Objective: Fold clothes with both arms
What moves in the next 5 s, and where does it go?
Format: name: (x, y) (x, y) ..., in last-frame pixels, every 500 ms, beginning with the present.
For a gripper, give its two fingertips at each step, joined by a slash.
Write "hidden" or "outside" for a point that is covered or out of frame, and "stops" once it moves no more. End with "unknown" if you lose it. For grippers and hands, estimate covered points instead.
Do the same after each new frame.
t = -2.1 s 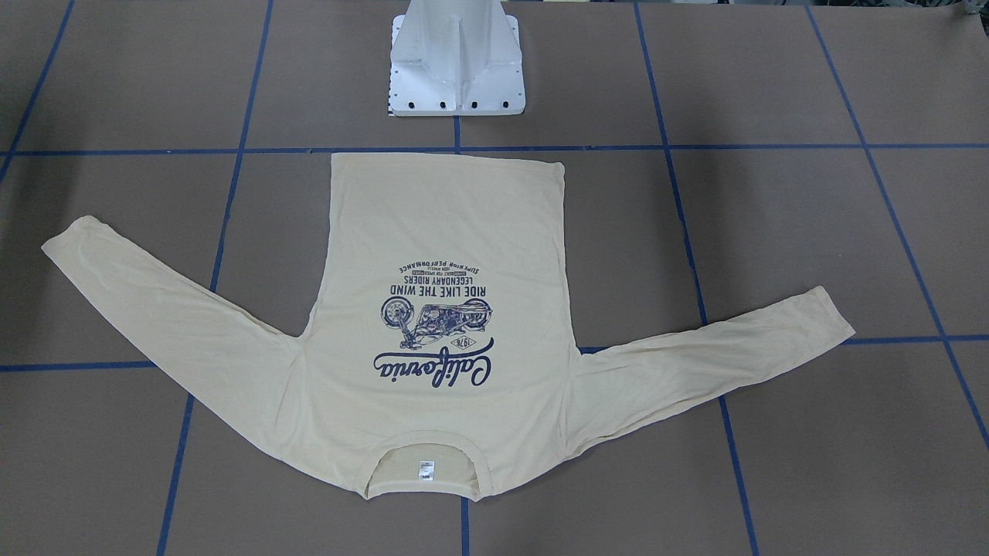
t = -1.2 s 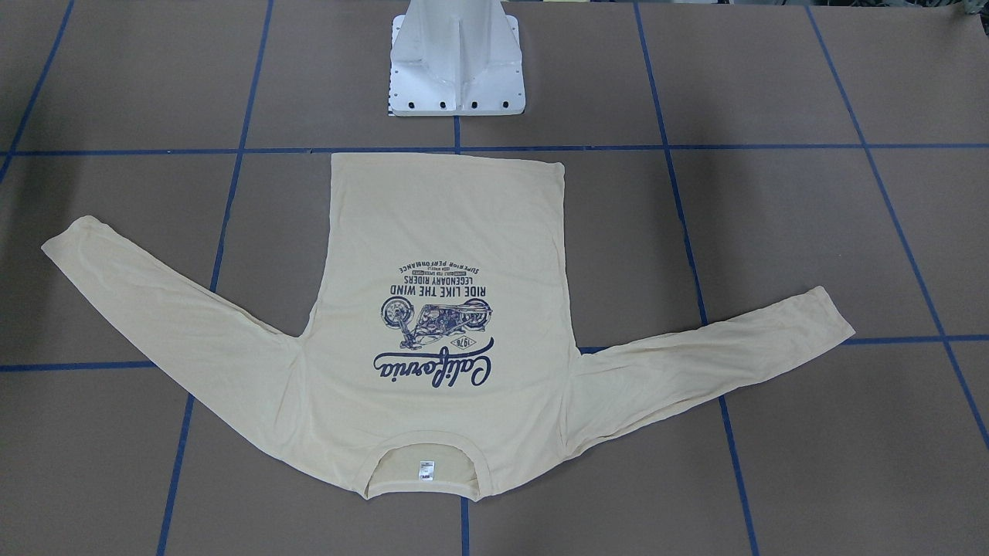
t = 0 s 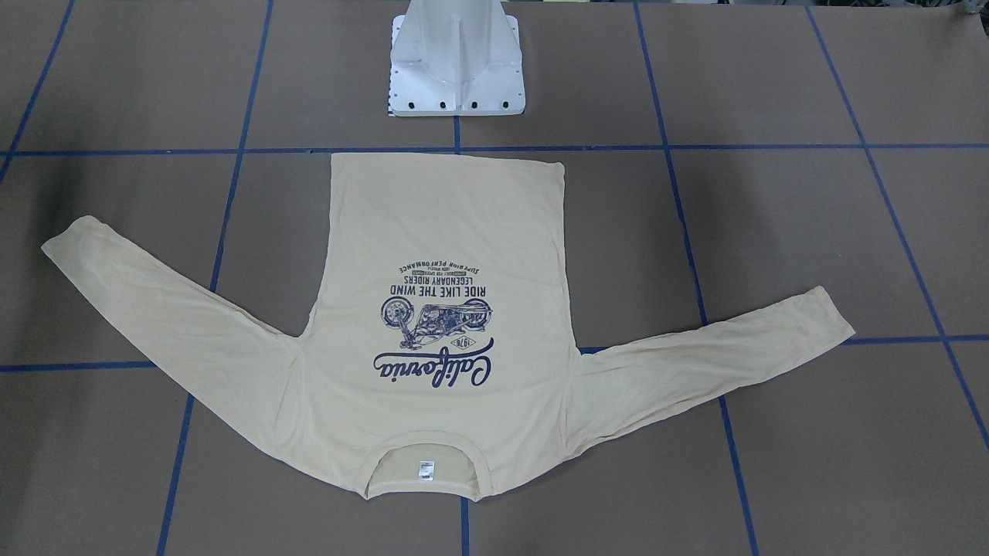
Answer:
robot's right gripper: outside (66, 260)/(12, 265) (69, 245)/(12, 248) (90, 228)/(35, 234) (91, 237)/(36, 242) (94, 238)/(39, 243) (91, 235)/(39, 239) (85, 231)/(35, 235) (88, 232)/(41, 236) (87, 234)/(56, 237) (81, 234)/(76, 234)

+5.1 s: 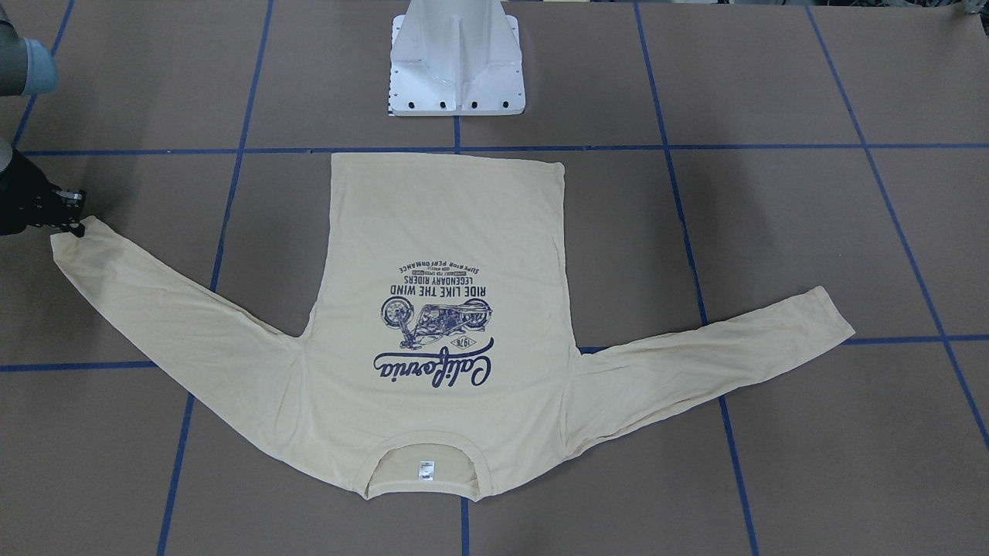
cream long-sleeved printed shirt: (442, 340) (443, 340) (443, 340) (448, 341) (453, 343) (457, 343) (461, 344) stops
robot's right gripper: (81, 233)/(78, 234) (103, 230)/(101, 230) (124, 240)/(122, 240) (182, 271)/(180, 271) (263, 282)/(262, 283) (383, 301)/(382, 302) (421, 321)/(419, 322) (452, 341)/(450, 341) (511, 352)/(510, 353) (567, 341)/(539, 348) (589, 336)/(527, 347)

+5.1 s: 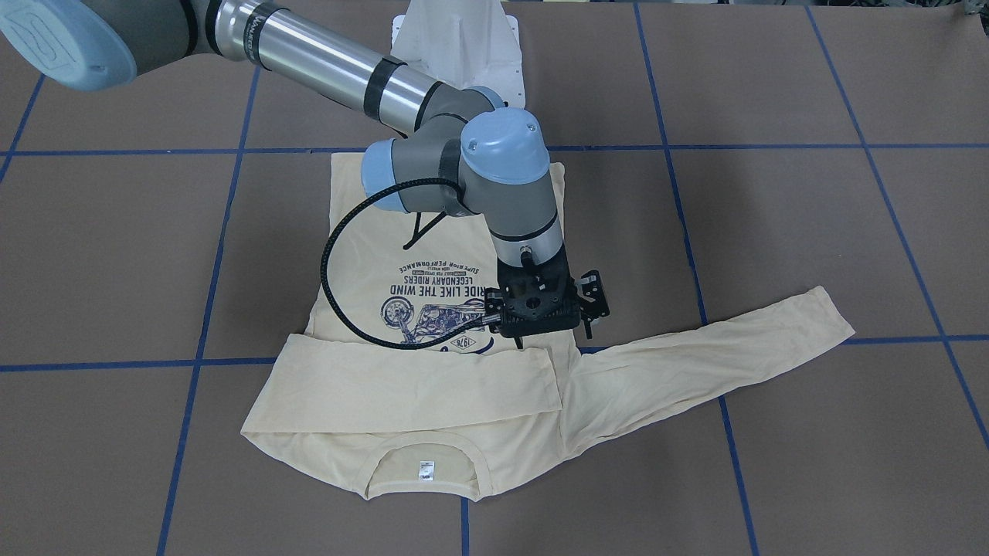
robot's left gripper: outside (947, 288)/(890, 288) (897, 305)/(845, 308) (862, 308)/(812, 309) (847, 309)/(805, 309) (849, 310)/(810, 311) (847, 311)/(812, 312) (847, 314)/(819, 315) stops
robot's right gripper: (587, 336)/(524, 346) (544, 324)/(479, 325) (405, 293)/(337, 294) (293, 273)/(222, 278) (282, 273)/(211, 278) stops

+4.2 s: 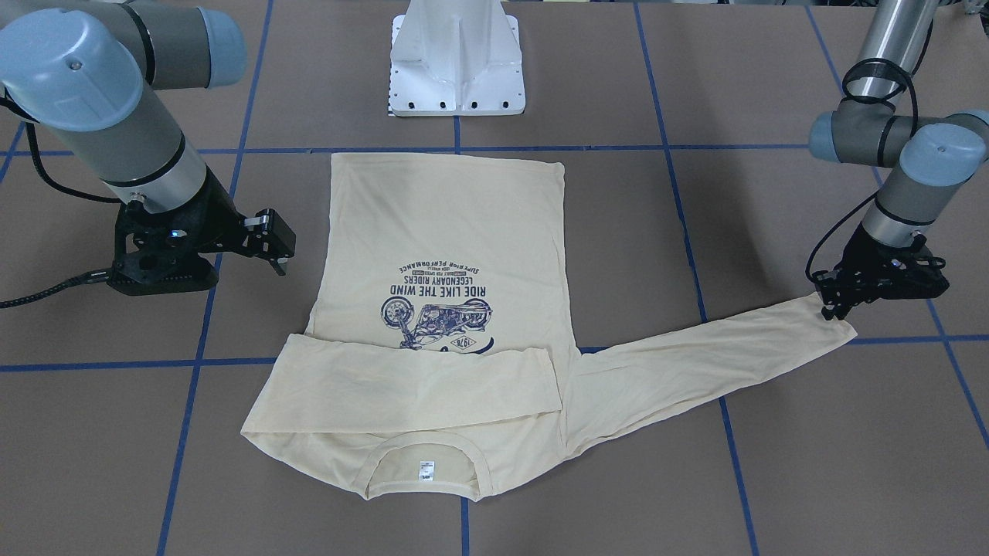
robot's left gripper: (836, 317)/(825, 317) (842, 315)/(826, 315) (844, 316)/(826, 317) (842, 317)/(826, 317) (844, 316)/(826, 317) (844, 316)/(826, 317) (844, 316)/(826, 316) (840, 316)/(828, 317) (833, 317)/(832, 317) (838, 316)/(829, 317) (870, 315)/(820, 318)

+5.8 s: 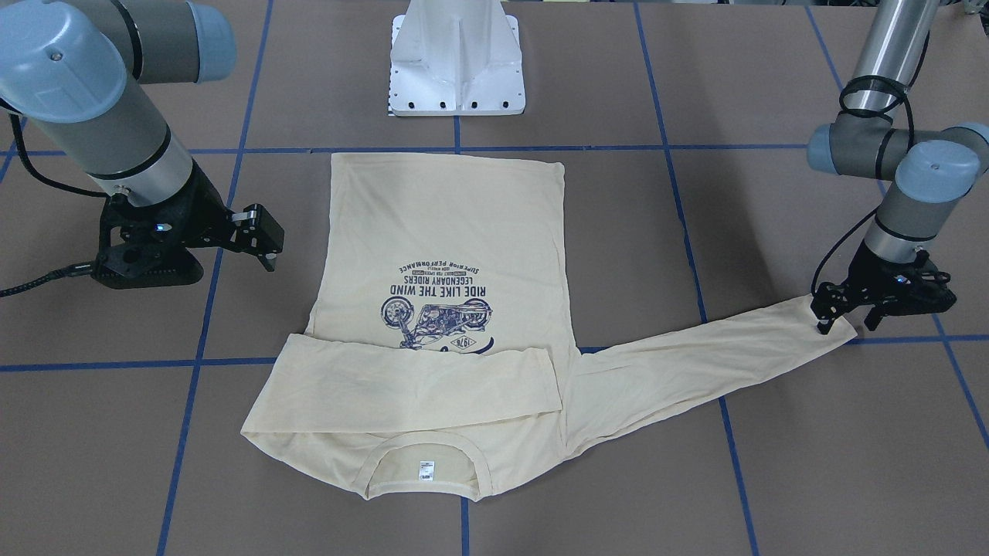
cream long-sleeved printed shirt: (465, 344) (467, 344) (466, 344) (466, 344) (465, 344) (456, 342) (445, 339) (437, 337) stops
robot's left gripper: (867, 328)/(822, 331) (855, 332)/(829, 334) (843, 335)/(835, 336) (836, 335)/(835, 335) (815, 317)/(814, 317) (734, 311)/(733, 311) (612, 261)/(610, 261) (494, 253)/(493, 253) (460, 315)/(458, 315) (436, 332)/(435, 332) (418, 316)/(417, 316)
robot's right gripper: (271, 266)/(199, 271) (268, 267)/(196, 272) (259, 270)/(187, 273) (254, 271)/(182, 274) (251, 271)/(179, 274) (235, 269)/(163, 272) (179, 264)/(107, 267) (157, 270)/(85, 271) stops

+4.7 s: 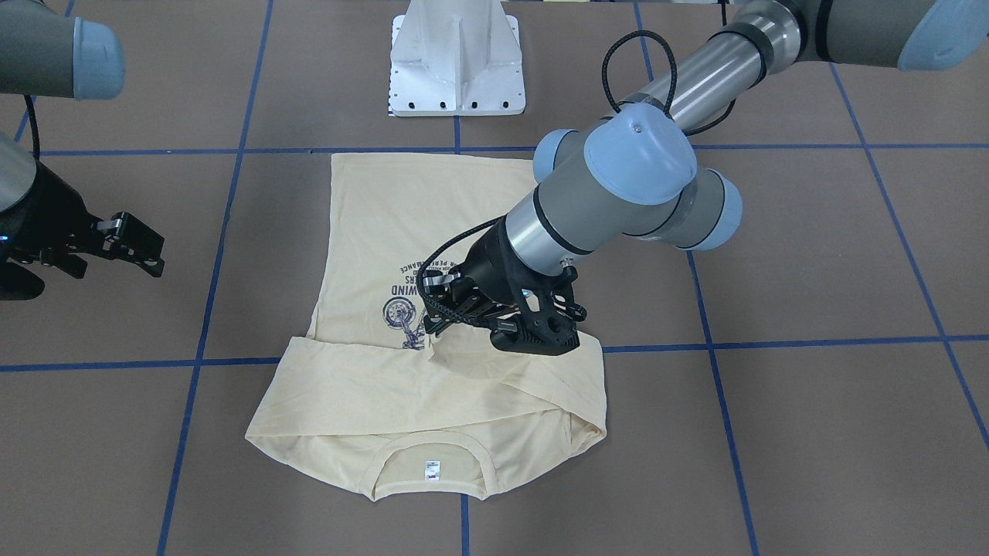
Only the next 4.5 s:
robot's left gripper: (430, 327)/(429, 327) (410, 317)/(409, 317) (402, 330)/(401, 330) (376, 305)/(375, 305) (376, 291)/(360, 289) (404, 283)/(352, 276) (467, 248)/(417, 240) (534, 196)/(486, 187) (549, 181)/(502, 169) (549, 180)/(501, 168)
robot's right gripper: (159, 270)/(87, 272) (159, 270)/(87, 272) (161, 269)/(89, 271) (162, 268)/(90, 270) (159, 268)/(88, 270) (159, 269)/(87, 271) (199, 256)/(134, 255) (269, 223)/(216, 228) (340, 176)/(293, 180) (362, 167)/(317, 170)

